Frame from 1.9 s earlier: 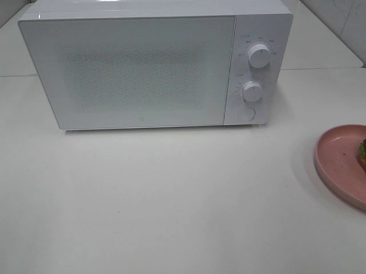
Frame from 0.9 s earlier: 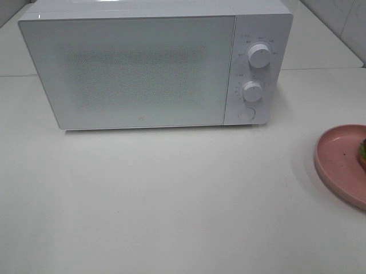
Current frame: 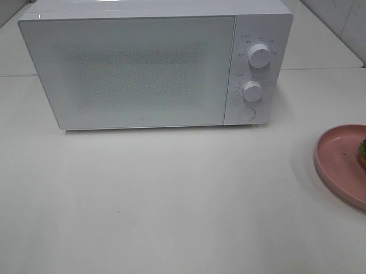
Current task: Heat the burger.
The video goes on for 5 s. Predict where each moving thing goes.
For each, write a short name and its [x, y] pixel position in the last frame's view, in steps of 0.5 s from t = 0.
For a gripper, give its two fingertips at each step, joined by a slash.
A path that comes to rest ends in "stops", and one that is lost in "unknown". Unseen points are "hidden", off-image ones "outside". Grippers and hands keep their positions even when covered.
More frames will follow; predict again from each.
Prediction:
black robot gripper: outside [358, 53]/[361, 53] [328, 54]/[333, 54] [291, 66]/[295, 66] [257, 77]/[261, 77] [245, 103]/[249, 103] [258, 129]/[262, 129] [267, 129]/[272, 129] [272, 130]/[275, 132] [262, 134]/[264, 138] [257, 123]/[259, 127]

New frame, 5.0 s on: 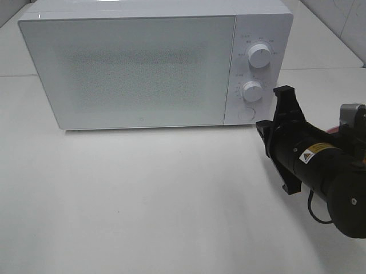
white microwave door: [135, 73] [135, 73] [135, 73] [135, 73] [135, 73] [133, 77] [122, 97] [105, 118] [89, 129] [87, 130] [87, 130]
black robot gripper: [257, 123]/[259, 127] [253, 120]/[254, 124] [249, 119]/[250, 123] [246, 117]/[247, 120] [244, 114]/[245, 118] [244, 112]/[245, 116] [241, 112]/[242, 116] [240, 112]/[241, 116] [242, 112]/[243, 115] [256, 101]/[257, 105] [275, 100]/[276, 104]

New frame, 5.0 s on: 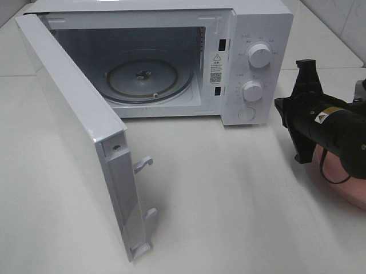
black robot gripper: [275, 100]/[276, 104] [281, 100]/[283, 105] [288, 110]/[284, 115] [299, 126]/[290, 130] [321, 138]/[298, 141] [333, 148]/[304, 153] [356, 149]/[330, 157] [343, 160]/[320, 170] [333, 169]/[312, 179] [323, 179]/[305, 188] [323, 181]/[310, 188]

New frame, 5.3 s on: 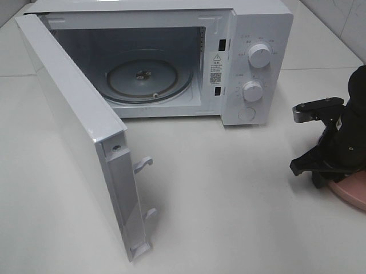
pink plate: [365, 169] [365, 168] [365, 166] [365, 161] [365, 158] [365, 156] hidden hidden hidden [365, 157] [365, 156]
black robot gripper: [328, 179]/[318, 185] [330, 176]/[323, 182] [345, 176]/[340, 180] [350, 174]/[344, 179] [353, 175]/[348, 179] [356, 176]/[351, 180] [360, 176]/[356, 181] [363, 176]/[361, 181] [365, 177]/[365, 182] [365, 180]/[365, 186] [365, 181]/[365, 187]

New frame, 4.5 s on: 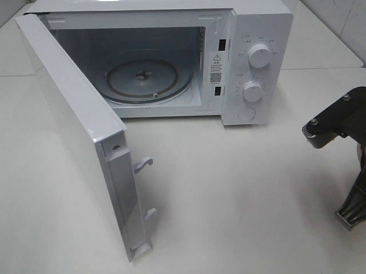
pink plate: [365, 157] [365, 156] [365, 155] [365, 151] [365, 143] [360, 142] [341, 139] [315, 132] [291, 129] [273, 132] [241, 140]
burger: hidden hidden hidden hidden hidden [363, 115] [345, 113] [314, 104] [284, 97] [263, 98] [226, 104]
black robot gripper: [365, 180]/[365, 186] [365, 181]/[365, 187] [365, 181]/[365, 187] [365, 178]/[365, 185] [365, 171]/[365, 178] [364, 171]/[363, 178] [355, 167]/[353, 175] [337, 158]/[336, 166] [319, 152]/[318, 160] [307, 154]/[306, 162] [281, 161]/[281, 169]

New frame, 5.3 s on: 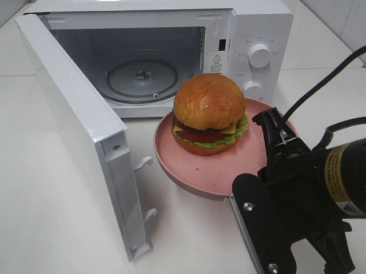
pink plate: [225, 148] [217, 170] [209, 158] [207, 145] [204, 138] [201, 131] [193, 131] [178, 121] [185, 116] [172, 108] [158, 102]
burger: [209, 114] [198, 136] [191, 125] [192, 112] [190, 104] [188, 97] [180, 101] [169, 92] [177, 90] [165, 83] [149, 76]
black robot gripper: [269, 170]/[269, 178] [263, 191]/[264, 199] [260, 174]/[260, 182] [260, 156]/[261, 164] [259, 149]/[259, 157] [257, 144]/[257, 152] [244, 143]/[244, 151] [223, 127]/[223, 135] [223, 120]/[223, 127] [211, 111]/[211, 119] [200, 105]/[200, 112]

